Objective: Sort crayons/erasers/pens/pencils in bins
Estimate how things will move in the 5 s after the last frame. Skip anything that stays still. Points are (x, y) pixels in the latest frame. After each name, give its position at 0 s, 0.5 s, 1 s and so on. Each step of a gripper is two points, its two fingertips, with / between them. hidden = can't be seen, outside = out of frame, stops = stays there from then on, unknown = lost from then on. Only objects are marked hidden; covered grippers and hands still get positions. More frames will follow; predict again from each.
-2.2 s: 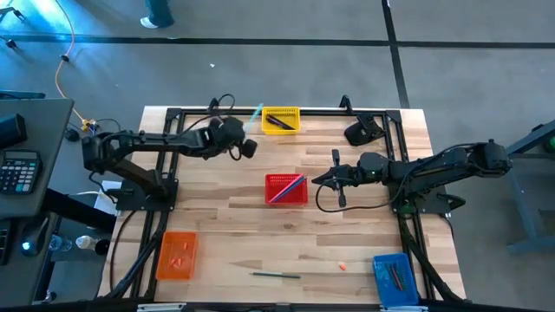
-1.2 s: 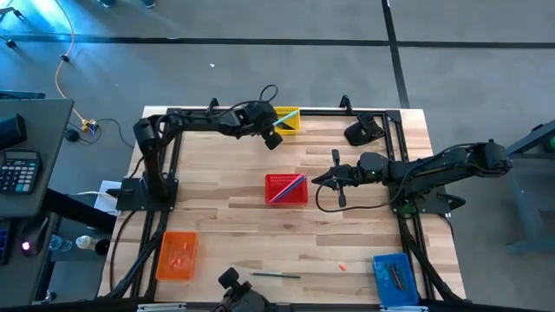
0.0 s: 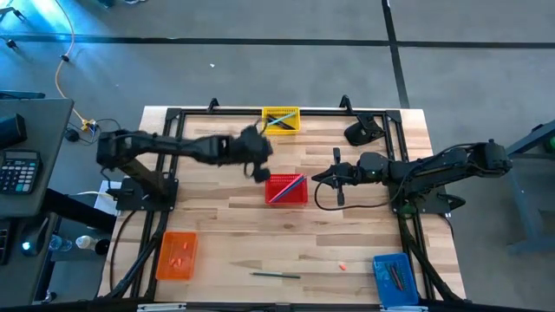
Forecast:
dark grey pencil: (276, 275) (276, 275) (276, 275) (276, 275) (276, 275) (276, 275) (276, 275) (276, 267) (272, 257) (263, 246) (248, 230)
robot's left gripper: (272, 153)/(272, 153) (264, 214)/(264, 214) (257, 237)/(257, 237) (251, 238)/(251, 238) (250, 236)/(250, 236) (248, 240)/(248, 240) (248, 238)/(248, 238) (241, 228)/(241, 228) (230, 221)/(230, 221) (227, 218)/(227, 218) (222, 210)/(220, 215)
robot's right gripper: (311, 179)/(311, 179) (311, 178)/(311, 178) (307, 196)/(307, 196) (298, 235)/(298, 235) (290, 273)/(290, 266) (297, 282)/(297, 274) (299, 279)/(299, 277) (301, 277)/(301, 276) (295, 263)/(295, 263) (280, 255)/(280, 255) (257, 236)/(257, 236)

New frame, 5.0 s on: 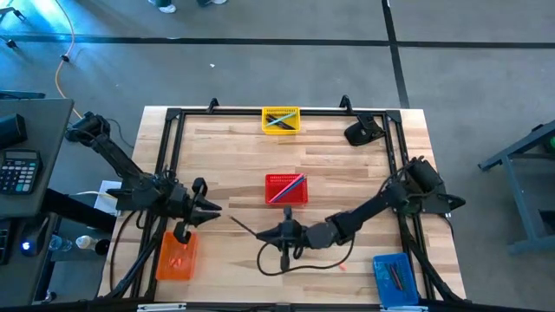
dark grey pencil: (248, 230) (245, 225) (245, 225) (245, 225) (238, 215) (246, 198) (265, 184) (281, 180) (290, 180) (286, 179) (282, 179)
robot's left gripper: (222, 210)/(220, 215) (230, 209)/(226, 221) (238, 219)/(234, 231) (241, 218)/(239, 224) (238, 218)/(238, 218) (252, 196)/(252, 196) (277, 184)/(277, 184) (291, 177)/(291, 177) (300, 175)/(300, 176) (296, 174)/(296, 174) (286, 173)/(286, 173)
robot's right gripper: (257, 236)/(257, 236) (251, 230)/(251, 230) (250, 229)/(250, 229) (250, 230)/(250, 230) (251, 232)/(251, 225) (278, 233)/(279, 224) (299, 235)/(299, 234) stops

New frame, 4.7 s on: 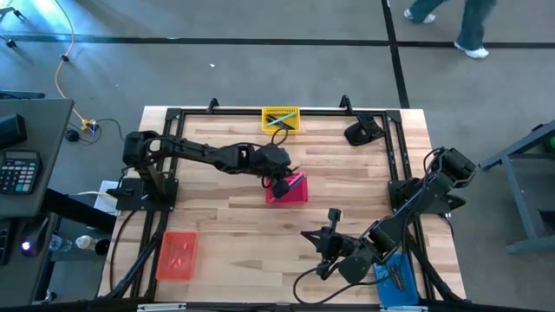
robot's left gripper: (292, 172)/(292, 172) (288, 177)/(288, 177) (287, 177)/(288, 180) (261, 180)/(261, 180) (250, 185)/(250, 185) (258, 180)/(258, 180) (255, 176)/(255, 176) (255, 181)/(255, 181) (259, 204)/(259, 204) (267, 232)/(267, 232) (253, 222)/(253, 222)
robot's right gripper: (302, 233)/(302, 233) (302, 233)/(302, 233) (302, 233)/(302, 233) (304, 233)/(304, 233) (304, 233)/(304, 233) (304, 233)/(304, 233) (304, 233)/(304, 233) (313, 243)/(313, 243) (325, 248)/(325, 248) (343, 264)/(343, 262) (343, 272)/(348, 262)

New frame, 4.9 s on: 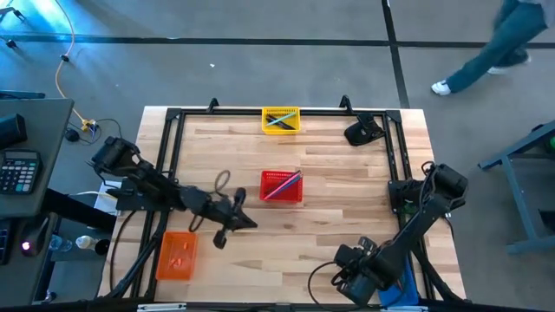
small orange eraser: hidden hidden hidden hidden hidden (268, 215) (261, 204) (259, 201) (259, 201) (254, 200) (241, 205)
robot's left gripper: (258, 228)/(258, 228) (249, 215)/(249, 215) (249, 215)/(249, 215) (249, 216)/(249, 216) (249, 213)/(249, 213) (251, 200)/(251, 201) (257, 199)/(256, 206) (260, 196)/(260, 203) (261, 202)/(261, 202) (260, 198)/(260, 198) (244, 206)/(244, 206)
robot's right gripper: (343, 271)/(348, 262) (344, 272)/(347, 265) (343, 272)/(346, 267) (343, 271)/(344, 270) (320, 267)/(320, 267) (272, 230)/(272, 230) (262, 204)/(262, 204) (259, 202)/(259, 202) (259, 203)/(259, 203) (260, 208)/(261, 197) (275, 200)/(276, 192)

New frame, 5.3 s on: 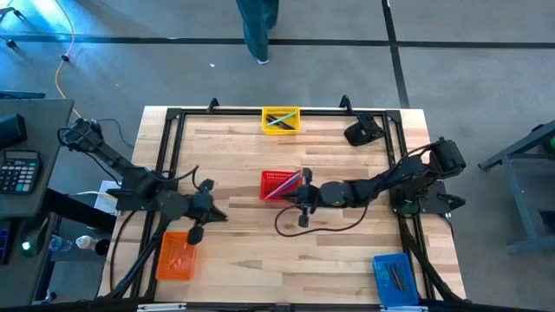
small orange eraser: (227, 218) hidden hidden hidden hidden hidden (180, 250) stops
robot's left gripper: (228, 218)/(228, 218) (184, 245)/(184, 245) (183, 249)/(183, 249) (182, 250)/(182, 251) (173, 250)/(172, 257) (204, 246)/(204, 246) (251, 217)/(251, 217) (250, 187)/(250, 187) (232, 174)/(232, 174) (225, 167)/(225, 167) (219, 164)/(219, 164)
robot's right gripper: (279, 197)/(279, 197) (283, 189)/(283, 189) (282, 189)/(282, 189) (282, 189)/(282, 189) (283, 189)/(283, 189) (282, 194)/(282, 194) (301, 182)/(301, 182) (325, 163)/(325, 163) (341, 163)/(341, 163) (350, 159)/(350, 158) (351, 157)/(351, 157)

